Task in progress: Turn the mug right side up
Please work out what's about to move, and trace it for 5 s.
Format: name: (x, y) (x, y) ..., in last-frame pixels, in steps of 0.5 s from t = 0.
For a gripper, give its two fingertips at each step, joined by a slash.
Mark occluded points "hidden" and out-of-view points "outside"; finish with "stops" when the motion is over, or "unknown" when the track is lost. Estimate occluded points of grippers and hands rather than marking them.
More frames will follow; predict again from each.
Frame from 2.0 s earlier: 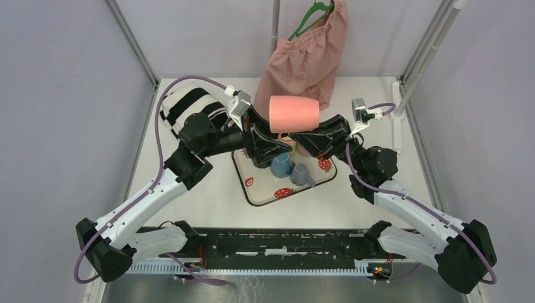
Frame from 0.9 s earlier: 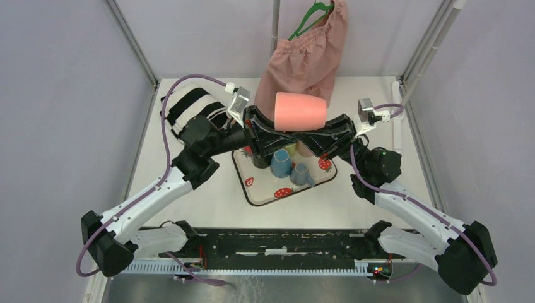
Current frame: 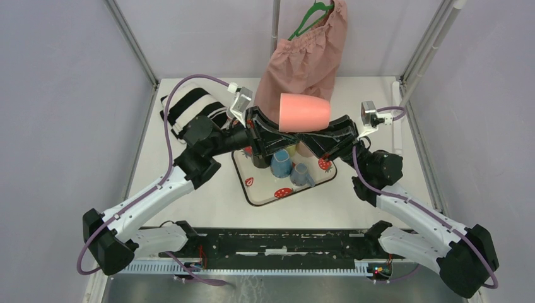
salmon mug with white interior: (304, 115) (304, 117) (297, 117) (284, 129) (256, 123) (226, 118) (217, 122) (216, 125) (217, 126) stops
robot's left gripper: (298, 135)/(299, 138) (297, 137)/(297, 139) (289, 136)/(291, 138) (275, 137)/(277, 139) (260, 137)/(263, 138) (222, 126)/(225, 126) (214, 130)/(217, 130) (213, 131)/(216, 131) (216, 133)/(219, 132) (217, 135)/(219, 134) (220, 135)/(222, 134)
robot's right gripper: (296, 131)/(296, 127) (299, 137)/(301, 128) (304, 142)/(309, 132) (307, 142)/(313, 133) (308, 142)/(315, 134) (309, 144)/(317, 136) (309, 147)/(317, 138) stops

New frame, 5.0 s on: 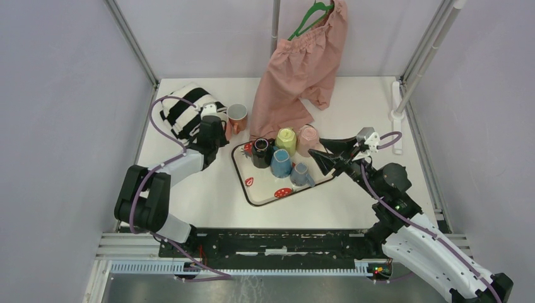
grey-blue patterned mug: (301, 174) (301, 174) (301, 174) (301, 174) (301, 174) (301, 174) (300, 174) (299, 171) (300, 164) (300, 150) (302, 136)
robot's left gripper: (220, 135)/(222, 134) (216, 136)/(224, 135) (209, 134)/(219, 131) (203, 130)/(219, 125) (209, 128)/(225, 125) (211, 126)/(227, 125) (216, 124)/(232, 124) (220, 123)/(236, 124) (223, 124)/(239, 126) (225, 124)/(242, 127) (238, 126)/(252, 132)
robot's right gripper: (309, 149)/(318, 139) (308, 147)/(318, 138) (309, 144)/(320, 137) (310, 148)/(322, 140) (309, 174)/(318, 164) (305, 181)/(312, 172) (305, 180)/(309, 175) (305, 179)/(307, 177) (306, 169)/(308, 167) (305, 160)/(307, 158) (302, 144)/(304, 142)

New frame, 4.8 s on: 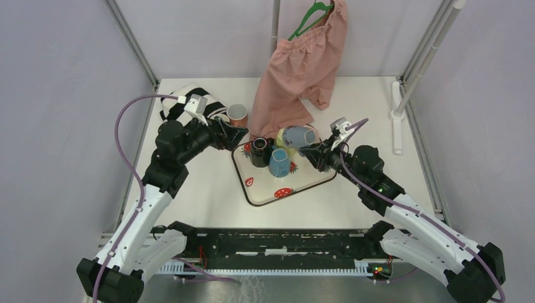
grey-blue patterned mug: (299, 138) (308, 132) (309, 134) (308, 138) (308, 139) (309, 138) (309, 139) (306, 138) (295, 132) (259, 120) (223, 118)
robot's left gripper: (232, 123)/(248, 129) (260, 134)/(271, 145) (284, 141)/(290, 155) (297, 148)/(300, 162) (304, 151)/(306, 162) (307, 156)/(307, 159) (307, 157)/(307, 159) (304, 155)/(304, 158) (293, 149)/(294, 151) (260, 134)/(262, 135) (226, 130)/(229, 130)

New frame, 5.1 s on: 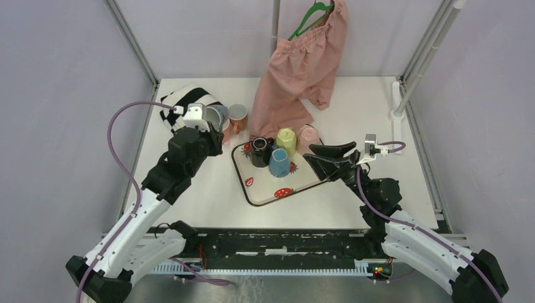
grey-blue patterned mug: (214, 118) (197, 127) (196, 131) hidden hidden hidden hidden hidden hidden (201, 138) (201, 138)
robot's left gripper: (219, 133)/(222, 133) (202, 142)/(205, 142) (200, 152)/(202, 152) (202, 147)/(204, 147) (204, 150)/(207, 149) (205, 153)/(208, 152) (205, 154)/(207, 153) (203, 154)/(211, 152) (198, 150)/(211, 146) (197, 133)/(210, 129) (203, 139)/(215, 136)
robot's right gripper: (304, 154)/(309, 145) (305, 155)/(310, 146) (308, 155)/(314, 146) (308, 156)/(317, 147) (307, 156)/(316, 148) (307, 157)/(316, 149) (306, 157)/(315, 149) (306, 157)/(315, 150) (308, 153)/(318, 147) (317, 145)/(331, 141) (303, 149)/(316, 142)

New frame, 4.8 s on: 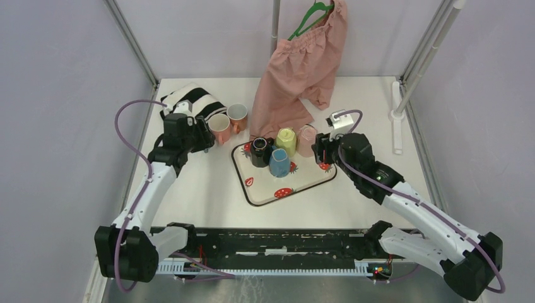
pale pink mug: (308, 141) (308, 141) (308, 141) (308, 141) (309, 143) (310, 147) (312, 152) (312, 157) (312, 160) (312, 163) (313, 165)
robot's right gripper: (313, 145)/(327, 140) (290, 151)/(301, 143) (285, 132)/(296, 125) (298, 114)/(309, 108) (301, 122)/(311, 116) (301, 134)/(310, 128) (303, 145)/(309, 139) (298, 154)/(303, 147) (294, 160)/(298, 153) (296, 165)/(299, 159) (298, 170)/(301, 163)

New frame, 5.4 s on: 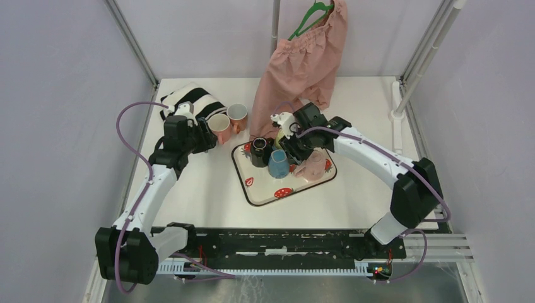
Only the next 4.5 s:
pale pink mug: (313, 165) (313, 165) (313, 165) (313, 160) (311, 153) (309, 148) (310, 149) (310, 150) stops
robot's right gripper: (289, 162)/(294, 156) (279, 165)/(291, 164) (295, 161)/(310, 165) (306, 160)/(321, 163) (308, 154)/(323, 155) (308, 146)/(323, 143) (303, 150)/(319, 151) (300, 152)/(315, 156) (305, 152)/(318, 156) (311, 153)/(321, 154)

